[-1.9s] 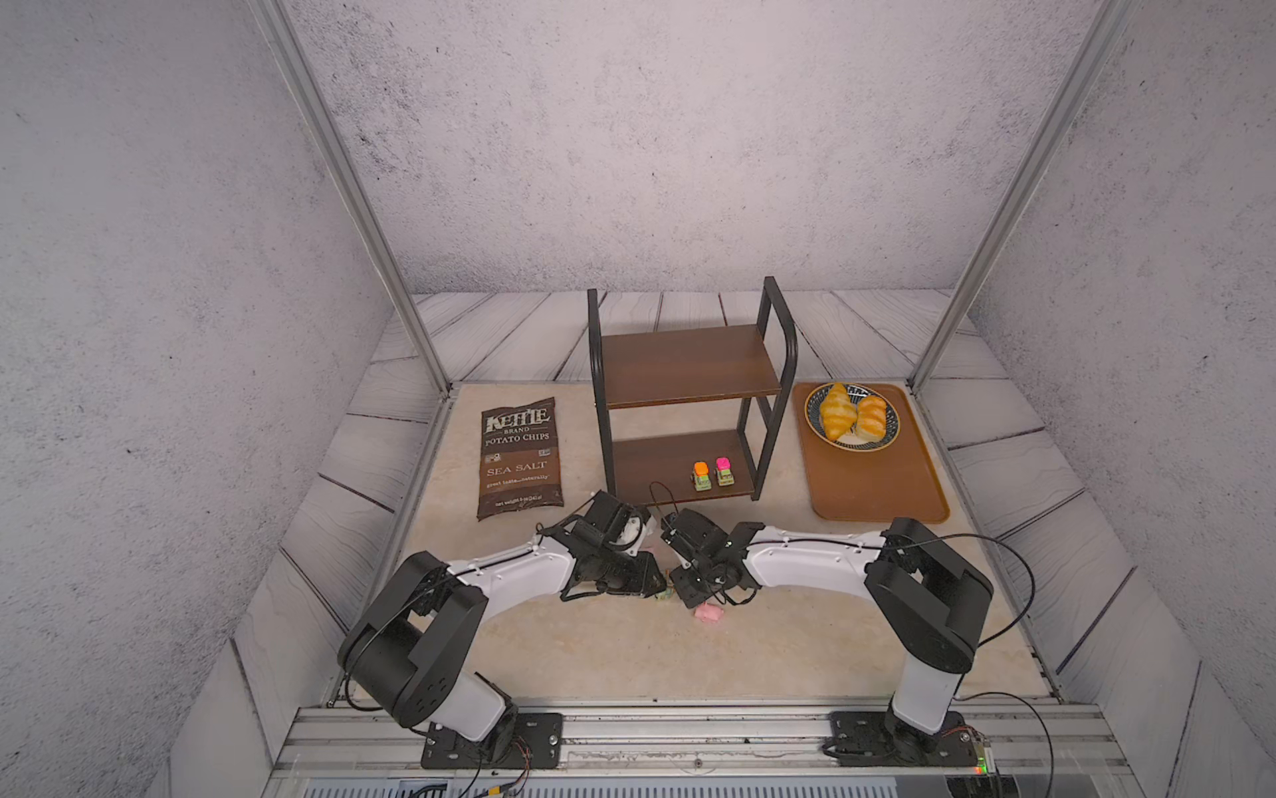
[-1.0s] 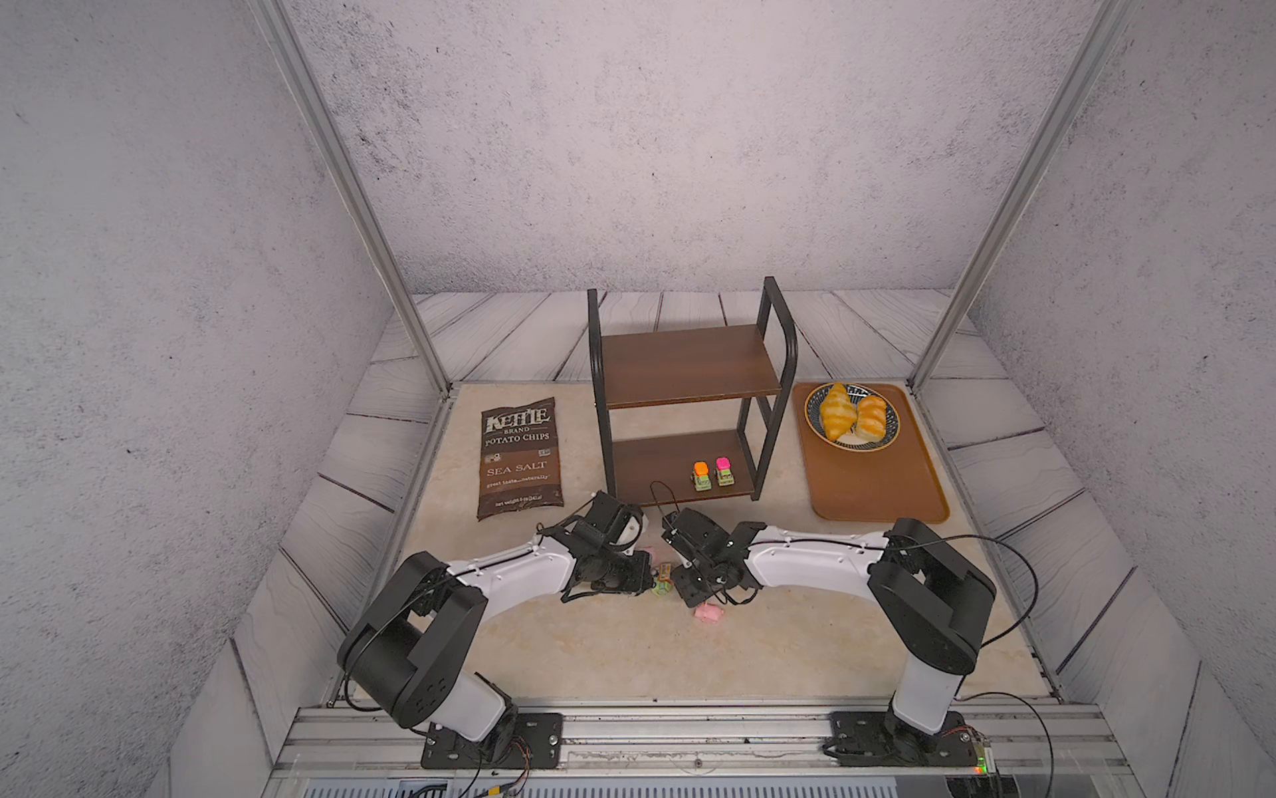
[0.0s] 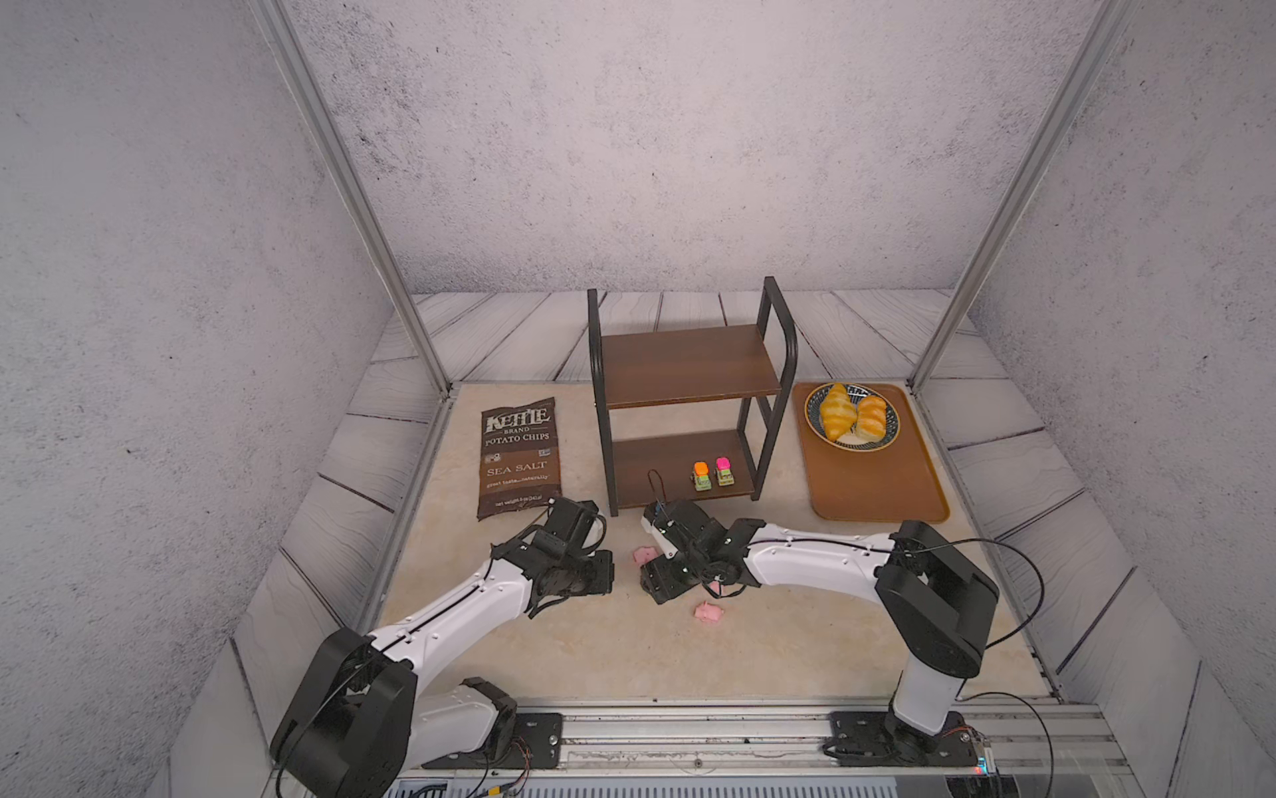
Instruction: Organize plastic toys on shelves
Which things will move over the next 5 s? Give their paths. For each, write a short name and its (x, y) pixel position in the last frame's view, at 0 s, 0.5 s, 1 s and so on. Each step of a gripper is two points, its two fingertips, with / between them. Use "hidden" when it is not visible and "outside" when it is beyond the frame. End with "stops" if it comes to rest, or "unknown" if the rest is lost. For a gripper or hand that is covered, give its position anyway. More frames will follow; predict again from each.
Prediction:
green and gray toy truck: (652, 581) hidden hidden hidden hidden hidden hidden hidden hidden (674, 475) (674, 475)
robot's left gripper: (607, 578)/(612, 578) (603, 582)/(608, 581) (603, 582)/(608, 581) (603, 582)/(608, 581) (603, 582)/(608, 582) (604, 582)/(609, 582) (603, 583)/(609, 582) (604, 583)/(610, 583) (610, 583)/(620, 582) (630, 578)/(639, 579) (647, 577)/(656, 578)
robot's right gripper: (642, 586)/(673, 569) (642, 583)/(664, 571) (657, 578)/(669, 571) (670, 513)/(682, 509) (666, 486)/(679, 483) (666, 473)/(679, 471) (664, 476)/(683, 472) (658, 485)/(686, 478) (661, 505)/(692, 494) (671, 536)/(701, 521) (686, 536)/(708, 527)

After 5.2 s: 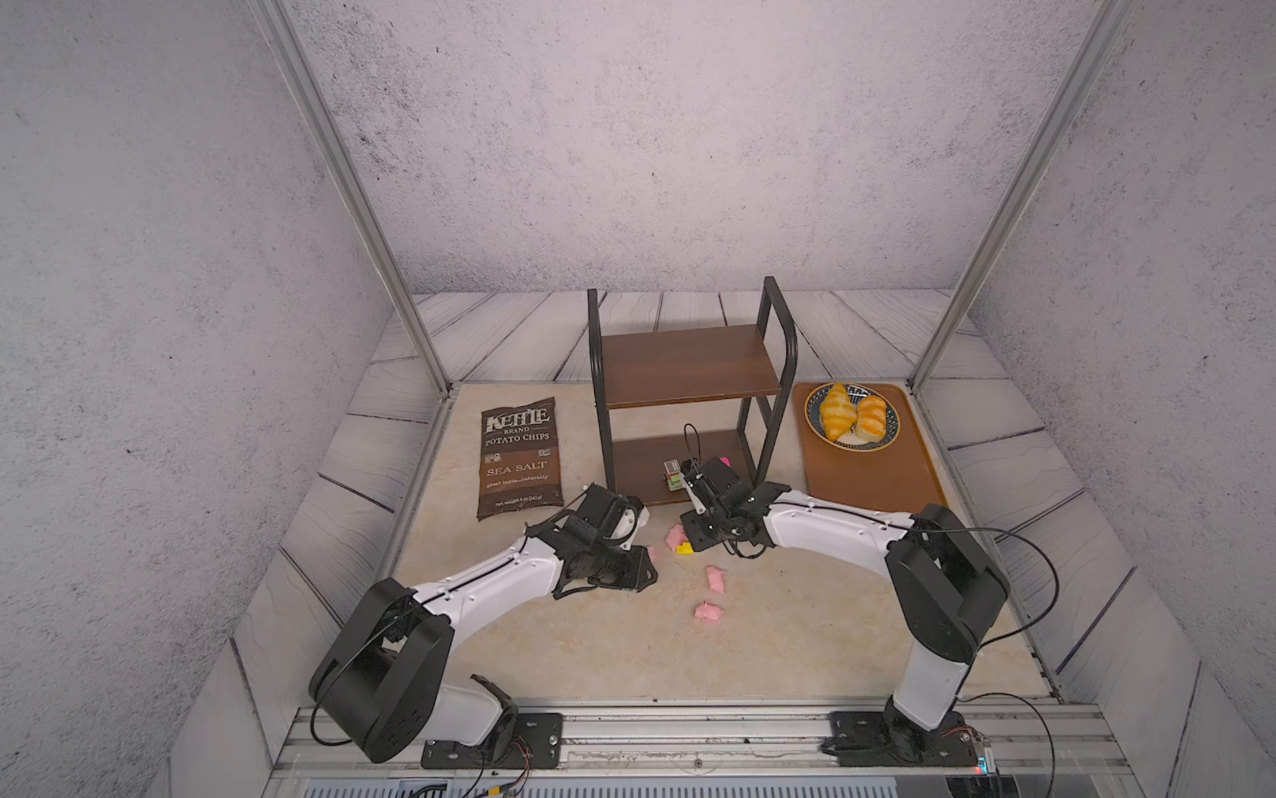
yellow and orange toy truck: (690, 541) (691, 546) (690, 561) (685, 577) (684, 577) (683, 577) (682, 577) (682, 577) (693, 565) stops
robot's left gripper: (647, 577)/(657, 578) (647, 577)/(657, 578) (652, 578)/(662, 579) (660, 586)/(674, 587) (661, 599)/(675, 600) (659, 593)/(671, 595) (659, 593)/(671, 594) (657, 593)/(670, 594) (654, 587)/(667, 589) (651, 579)/(666, 582) (666, 547)/(689, 550)
robot's right gripper: (686, 531)/(708, 522) (688, 537)/(704, 531) (686, 556)/(699, 551) (675, 573)/(693, 566) (676, 573)/(697, 566) (685, 560)/(697, 556) (694, 561)/(705, 558) (694, 564)/(704, 560) (702, 558)/(713, 557) (704, 561)/(719, 559) (721, 564)/(740, 561)

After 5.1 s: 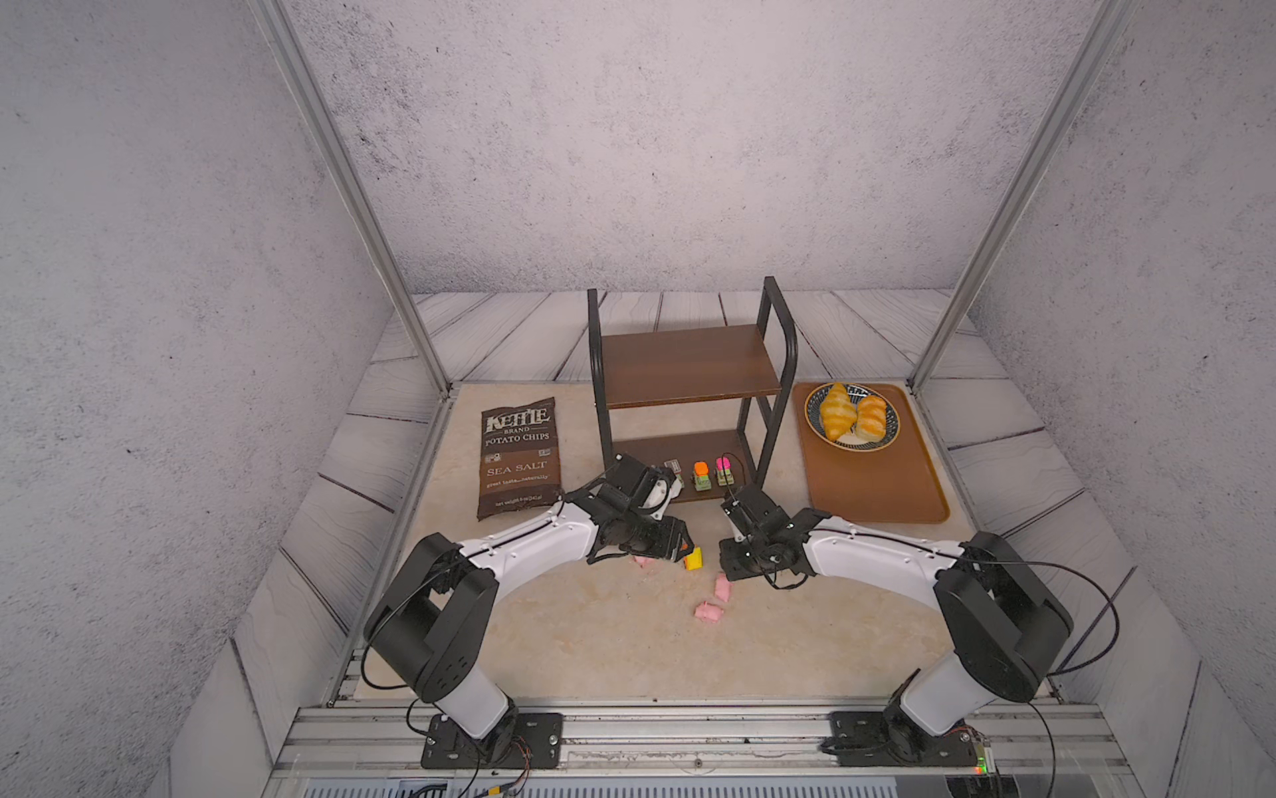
robot's left gripper: (670, 545)/(692, 548) (682, 545)/(699, 549) (682, 549)/(694, 552) (685, 550)/(693, 551) (673, 548)/(689, 552) (665, 544)/(680, 547) (667, 538)/(685, 541) (673, 525)/(692, 527) (690, 530)/(696, 531) (687, 544)/(694, 545) (661, 527)/(672, 529)
robot's right gripper: (723, 564)/(741, 560) (724, 564)/(742, 560) (716, 568)/(736, 563) (697, 574)/(719, 567) (687, 575)/(714, 564) (693, 566)/(719, 556) (708, 555)/(733, 548) (710, 550)/(735, 545) (710, 546)/(734, 542) (713, 546)/(738, 542) (721, 544)/(750, 539)

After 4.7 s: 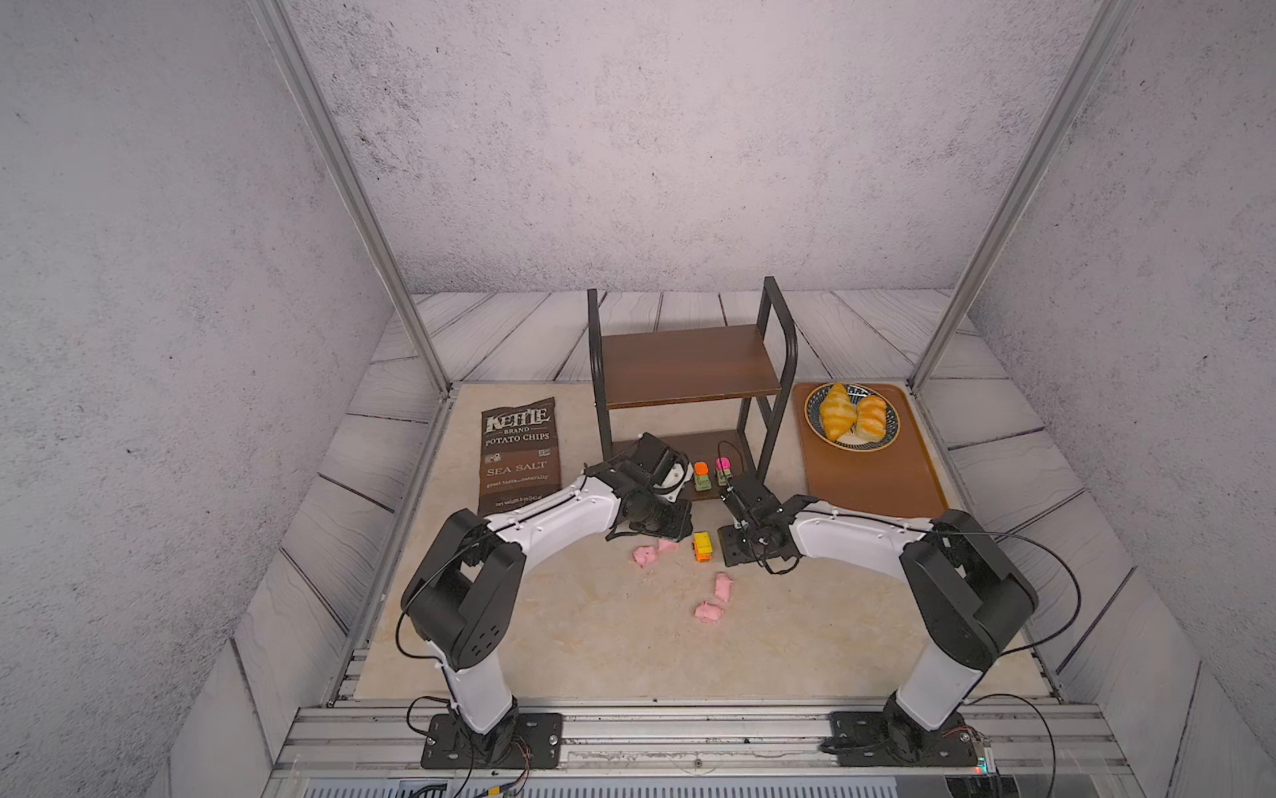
yellow and orange toy truck: (702, 547) (702, 547) hidden hidden hidden (648, 487) hidden hidden hidden hidden hidden
robot's left gripper: (683, 530)/(692, 532) (628, 540)/(639, 541) (605, 549)/(619, 548) stops
robot's right gripper: (724, 549)/(750, 545) (707, 548)/(739, 542) (689, 548)/(719, 542) (696, 550)/(712, 547) (684, 543)/(697, 540) (646, 492)/(659, 490) (637, 485)/(650, 483) stops

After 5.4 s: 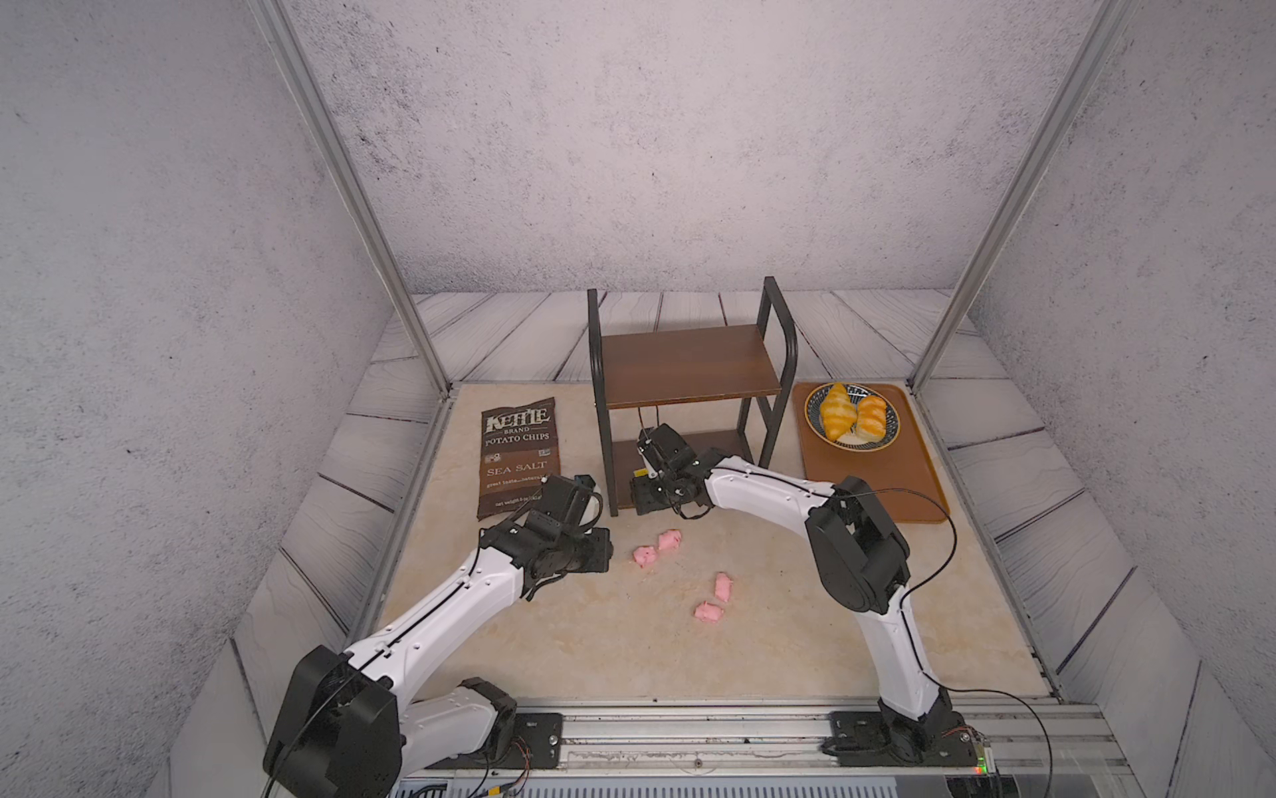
robot's left gripper: (598, 551)/(611, 551) (603, 554)/(616, 554) (619, 564)/(636, 564) (632, 550)/(644, 551) (631, 552)/(639, 552) (618, 570)/(625, 569) (616, 551)/(629, 551) (622, 553)/(635, 553) (629, 557)/(641, 557) (624, 567)/(639, 565) (619, 565)/(631, 563)
robot's right gripper: (631, 501)/(658, 494) (646, 540)/(671, 530) (661, 544)/(686, 532) (681, 577)/(698, 569) (671, 580)/(687, 572) (664, 578)/(680, 570) (661, 573)/(673, 568) (660, 571)/(672, 566) (647, 559)/(658, 554) (653, 569)/(665, 563) (661, 561)/(671, 557)

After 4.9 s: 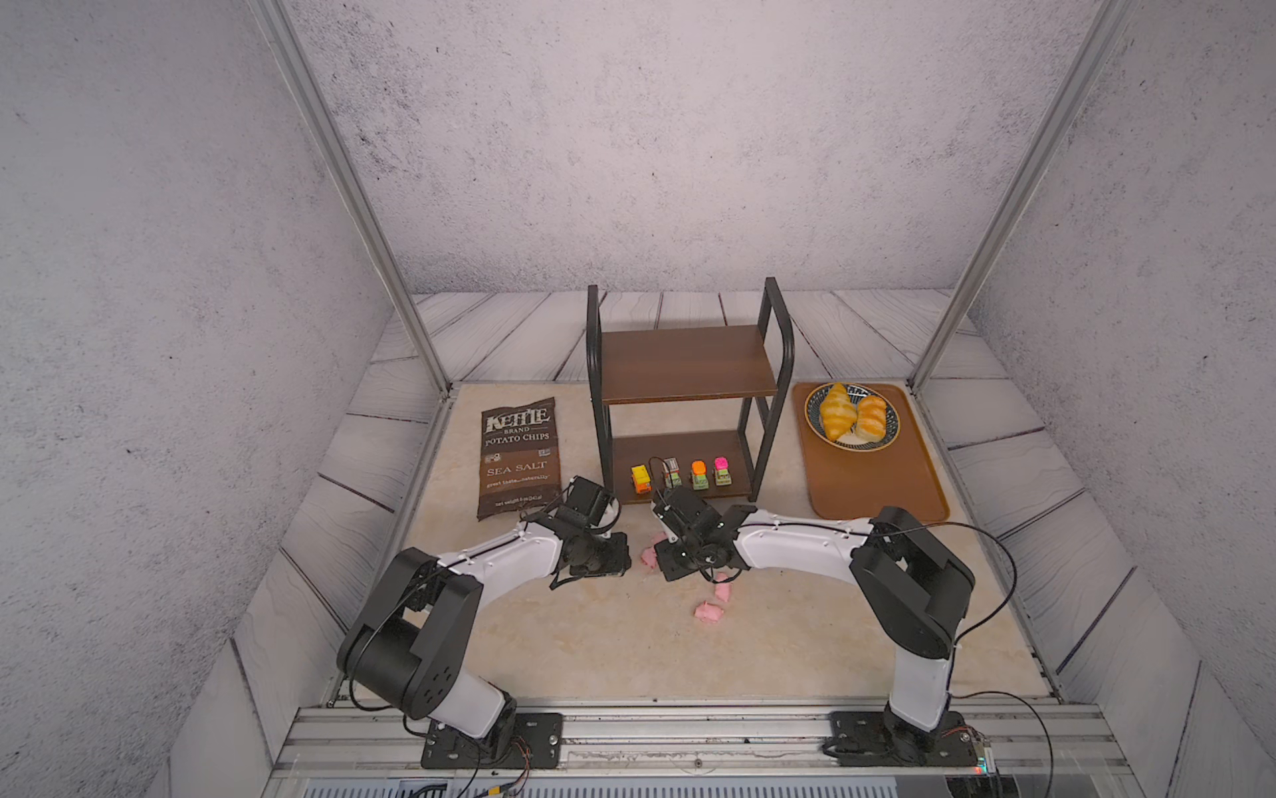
pink toy pig: (650, 559) (652, 559) (653, 560) (649, 576) (644, 589) (638, 590) (635, 592) (630, 594) (629, 596) (638, 598) (642, 598)
robot's left gripper: (619, 565)/(630, 564) (620, 555)/(641, 553) (642, 553)/(655, 552) (640, 576)/(642, 576) (629, 583)/(641, 580) (619, 585)/(628, 584) (612, 589)/(621, 588) (593, 590)/(608, 588) (613, 601)/(622, 600) stops
robot's right gripper: (661, 563)/(671, 559) (664, 560)/(674, 556) (670, 563)/(680, 559) (678, 572)/(689, 568) (670, 584)/(681, 579) (653, 595)/(664, 589) (634, 595)/(645, 589) (634, 601)/(652, 591) (642, 595)/(659, 586) (648, 600)/(666, 591) (641, 583)/(656, 576)

